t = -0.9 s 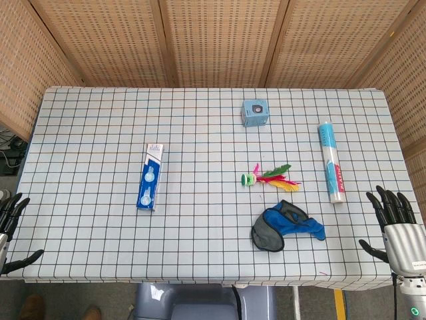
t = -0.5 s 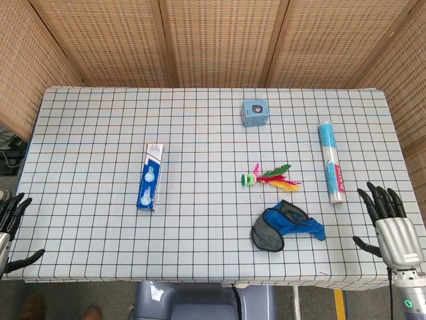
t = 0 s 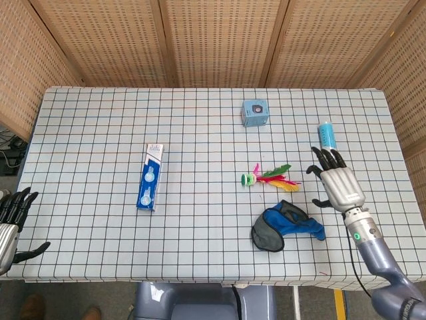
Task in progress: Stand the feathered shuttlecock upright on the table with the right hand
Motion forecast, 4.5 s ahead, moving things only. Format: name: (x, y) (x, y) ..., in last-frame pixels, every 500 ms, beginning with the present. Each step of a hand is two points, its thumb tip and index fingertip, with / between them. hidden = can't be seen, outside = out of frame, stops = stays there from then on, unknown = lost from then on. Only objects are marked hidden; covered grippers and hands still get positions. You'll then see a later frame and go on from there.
colorful feathered shuttlecock: (270, 179) (270, 179) (270, 179) (269, 178) (268, 175) (287, 167) (272, 166) (269, 173) (268, 176) (266, 175)
right robot hand: (313, 201)/(308, 172) (284, 191)/(281, 173) (289, 187)/(286, 176) (290, 183)/(288, 177) (291, 177)/(288, 171) (290, 157)/(287, 151) (288, 165)/(284, 158) (284, 178)/(277, 165) (299, 195)/(284, 154) (337, 213)/(337, 165)

